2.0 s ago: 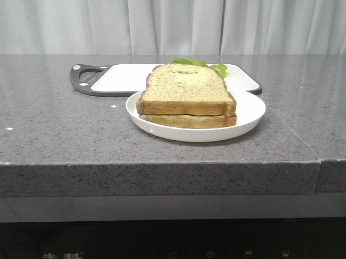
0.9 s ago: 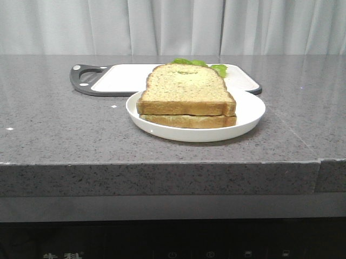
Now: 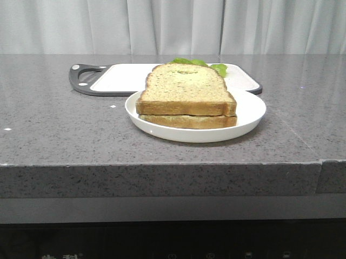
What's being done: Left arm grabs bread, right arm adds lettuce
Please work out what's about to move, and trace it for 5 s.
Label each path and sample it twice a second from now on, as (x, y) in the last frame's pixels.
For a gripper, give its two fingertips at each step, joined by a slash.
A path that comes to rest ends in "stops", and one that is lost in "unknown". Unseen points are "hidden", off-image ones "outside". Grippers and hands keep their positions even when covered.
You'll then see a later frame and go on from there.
top bread slice: (187, 90) (187, 90) (187, 90) (187, 90) (187, 90) (187, 90) (184, 89) (187, 85) (194, 54) (200, 16) (154, 1)
robot's left gripper: outside outside outside (41, 14)/outside (145, 63)/(179, 47) (153, 80)/(181, 69) (164, 75)/(171, 72) (170, 62)/(172, 61) (176, 25)/(177, 24) outside outside

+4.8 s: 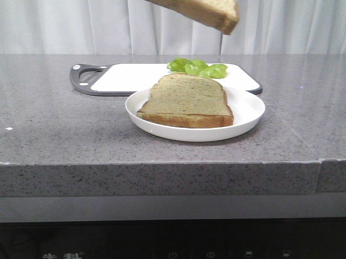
top bread slice: (187, 0) (104, 2) (14, 3) (12, 4) stops
green lettuce leaf: (197, 69) (197, 69) (197, 69) (197, 69) (197, 69) (197, 69) (196, 67) (198, 64) (204, 47) (209, 13) (212, 6)
robot's right gripper: outside outside outside (328, 4)/outside (226, 38)/(247, 39) (206, 58)/(226, 57) (205, 68)/(224, 66) (210, 69)/(211, 69) (216, 45)/(218, 45) outside outside

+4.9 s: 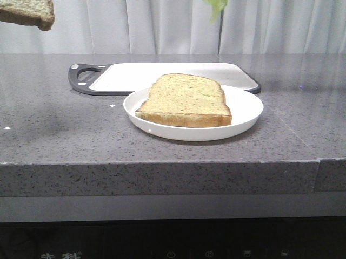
top bread slice: (11, 4) (11, 5) (11, 5) (11, 5) (11, 5) (24, 4) (42, 3) (59, 2) (107, 26) (163, 57) (197, 76)
green lettuce leaf: (216, 0) (198, 33) (181, 66) (179, 83) (187, 91) (189, 93) (189, 93) (189, 93) (188, 95) (187, 99) (187, 101)
robot's left gripper: outside outside outside outside outside outside outside outside outside (174, 37)/(175, 36) (163, 53)/(184, 29)
robot's right gripper: outside outside (196, 33)/(197, 36) (197, 66)/(200, 69) (205, 57)/(224, 78) (256, 2)/(270, 17) outside outside outside stops

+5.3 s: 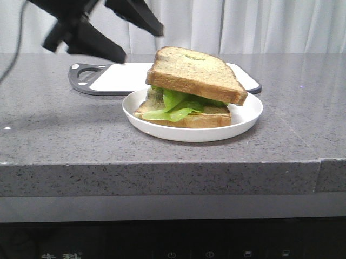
robot's left gripper: (140, 39)/(163, 11) outside outside outside stops

